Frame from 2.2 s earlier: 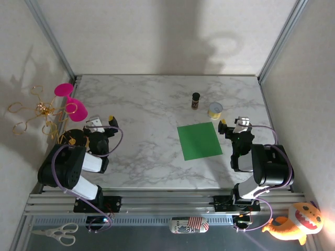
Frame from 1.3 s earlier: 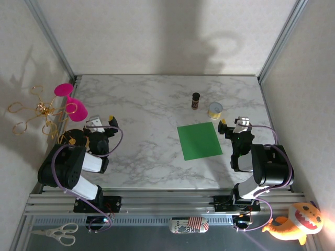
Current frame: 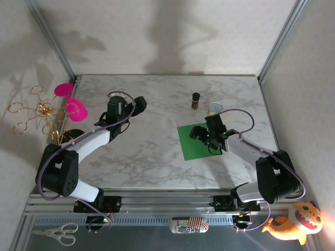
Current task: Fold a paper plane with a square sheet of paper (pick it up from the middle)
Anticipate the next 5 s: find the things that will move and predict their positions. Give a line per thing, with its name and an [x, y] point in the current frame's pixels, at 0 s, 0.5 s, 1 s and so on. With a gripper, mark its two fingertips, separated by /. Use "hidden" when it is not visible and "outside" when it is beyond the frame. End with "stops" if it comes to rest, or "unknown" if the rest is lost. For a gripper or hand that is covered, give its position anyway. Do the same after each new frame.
green square paper sheet: [199, 141] [187, 136] [174, 131] [169, 133] [169, 133] [168, 133] [165, 132] [161, 134] stops
robot's left gripper: [128, 106]/[142, 100] [127, 109]/[141, 103] [119, 114]/[134, 106] [124, 115]/[139, 107] [137, 123]/[151, 115] [137, 124]/[151, 115] [124, 125]/[137, 114] [126, 124]/[141, 115] [149, 128]/[166, 127] [154, 130]/[169, 131] [155, 131]/[168, 132]
robot's right gripper: [193, 134]/[207, 141] [179, 135]/[193, 143] [158, 125]/[171, 134] [164, 114]/[177, 122] [165, 120]/[178, 121] [164, 122]/[177, 120] [162, 123]/[175, 124] [162, 116]/[178, 120] [189, 117]/[205, 123] [190, 114]/[206, 120] [190, 114]/[205, 121]

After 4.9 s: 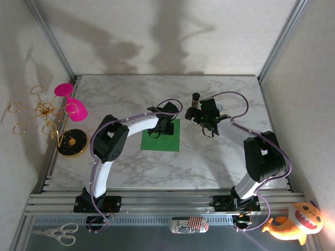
green square paper sheet: [161, 134] [162, 134] [163, 132] [171, 130] [165, 133] [164, 134] [164, 134] [163, 134] stops
robot's left gripper: [155, 131]/[168, 132] [157, 130]/[167, 131] [161, 125]/[165, 124] [165, 126]/[169, 125] [159, 130]/[162, 129] [158, 131]/[161, 130] [157, 131]/[162, 130] [150, 134]/[160, 131] [150, 134]/[156, 132] stops
robot's right gripper: [190, 114]/[205, 121] [190, 114]/[205, 121] [191, 113]/[205, 120] [186, 114]/[195, 119] [175, 125]/[178, 126] [170, 130]/[170, 131] [170, 132]/[170, 132] [170, 132]/[170, 132] [170, 126]/[174, 127] [176, 126]/[179, 128] [175, 126]/[179, 128]

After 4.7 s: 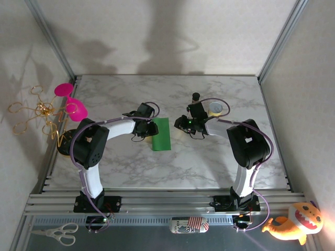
robot's left gripper: [150, 134]/[155, 132] [150, 134]/[155, 133] [149, 134]/[155, 133] [149, 134]/[155, 133] [149, 135]/[156, 133] [149, 135]/[156, 133] [149, 135]/[156, 134] [148, 130]/[155, 128] [161, 131]/[163, 130] [156, 134]/[157, 134] [150, 130]/[151, 130]
robot's right gripper: [176, 126]/[179, 127] [174, 127]/[177, 128] [169, 129]/[171, 130] [165, 130]/[167, 131] [166, 128]/[168, 128] [165, 129]/[167, 130] [166, 132]/[167, 133] [167, 133]/[168, 133] stops

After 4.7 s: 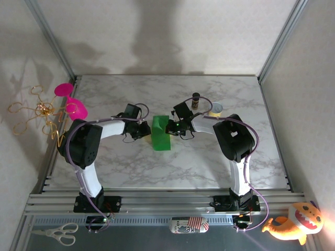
robot's left gripper: [149, 134]/[150, 133] [158, 134]/[159, 133] [145, 141]/[146, 140] [158, 138]/[160, 137] [150, 145]/[151, 144] [158, 142]/[158, 142] [152, 151]/[153, 151] [153, 127]/[154, 126] [158, 129]/[159, 128] [150, 126]/[151, 125] [157, 122]/[158, 121]

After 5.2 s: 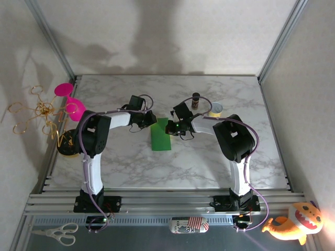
green square paper sheet: [160, 134] [160, 134] [160, 134] [161, 133] [164, 133] [167, 132] stops
robot's left gripper: [155, 122]/[156, 122] [144, 116]/[145, 115] [155, 120]/[156, 119] [144, 115]/[146, 115] [158, 119]/[159, 118] [158, 124]/[158, 123] [157, 123]/[158, 123] [157, 123]/[158, 123] [157, 123]/[158, 123] [158, 121]/[159, 120] [155, 118]/[157, 117]
robot's right gripper: [169, 135]/[169, 135] [169, 135]/[169, 135] [169, 135]/[169, 135] [169, 133]/[169, 133] [172, 129]/[172, 129] [173, 129]/[174, 128] [160, 137]/[160, 137] [160, 140]/[160, 140] [164, 147]/[165, 148] [166, 140]/[167, 140] [168, 133]/[170, 133]

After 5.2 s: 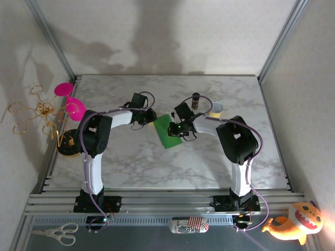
robot's left gripper: [154, 119]/[156, 118] [150, 114]/[156, 112] [161, 120]/[166, 116] [163, 127]/[167, 124] stops
robot's right gripper: [169, 134]/[171, 134] [170, 134]/[171, 135] [171, 123]/[175, 126] [181, 130]/[188, 133] [179, 133]/[185, 135] [177, 136]/[181, 139] [175, 139]/[180, 142] [173, 140]/[177, 142] [176, 140]/[177, 141] [177, 141]/[178, 141] [180, 143]/[180, 144]

